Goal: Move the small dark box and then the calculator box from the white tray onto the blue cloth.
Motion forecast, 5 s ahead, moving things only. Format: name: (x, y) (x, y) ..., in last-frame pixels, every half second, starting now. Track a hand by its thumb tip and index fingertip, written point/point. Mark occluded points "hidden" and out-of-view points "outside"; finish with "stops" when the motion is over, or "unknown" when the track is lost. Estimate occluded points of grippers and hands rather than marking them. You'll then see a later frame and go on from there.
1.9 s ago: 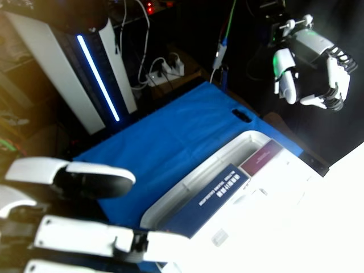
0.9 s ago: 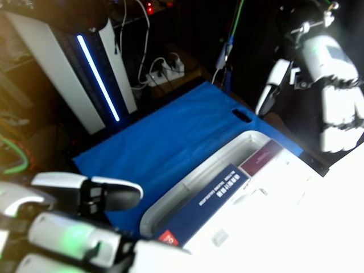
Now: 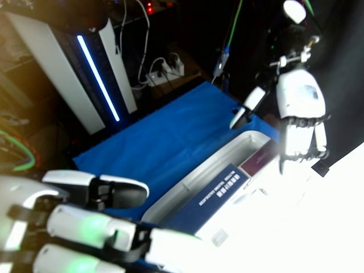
small maroon and grey box: (262, 163) (260, 161) (258, 159) (256, 141) (248, 119) (222, 109) (209, 111) (204, 115) (203, 116) stops
left robot hand: (148, 192)/(213, 252) (149, 190)/(213, 248) (151, 189)/(214, 245) (152, 188)/(216, 240) (154, 187)/(219, 236) (153, 185)/(219, 236) (153, 181)/(219, 236) (155, 180)/(221, 235) (156, 181)/(222, 234) (158, 181)/(224, 234) (164, 177)/(235, 236)
right robot hand: (231, 128)/(282, 173) (240, 135)/(275, 168) (250, 143)/(268, 164) (251, 128)/(268, 144) (246, 107)/(262, 123) (224, 95)/(233, 115) (211, 98)/(216, 121) (204, 99)/(210, 127) (198, 97)/(207, 131) (193, 94)/(206, 134) (208, 95)/(232, 133)

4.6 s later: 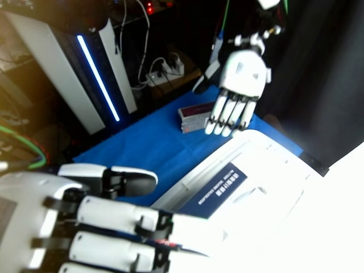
navy and white calculator box: (201, 213) (201, 213) (201, 213) (201, 213) (198, 210) (194, 205) (185, 185) (175, 162) (166, 145) (158, 148) (152, 154)
left robot hand: (157, 180)/(224, 234) (165, 177)/(237, 236) (174, 173)/(251, 238) (179, 173)/(260, 241) (181, 197)/(239, 240) (175, 202)/(222, 227) (167, 181)/(210, 203) (159, 155)/(199, 176) (152, 136)/(189, 152) (143, 137)/(179, 154) (139, 146)/(171, 165)
right robot hand: (193, 92)/(208, 134) (211, 95)/(238, 133) (229, 98)/(269, 133) (243, 101)/(293, 133) (241, 102)/(292, 134) (241, 104)/(291, 137) (244, 107)/(297, 138) (248, 110)/(301, 141) (246, 111)/(299, 143) (244, 111)/(298, 143) (244, 112)/(295, 144)

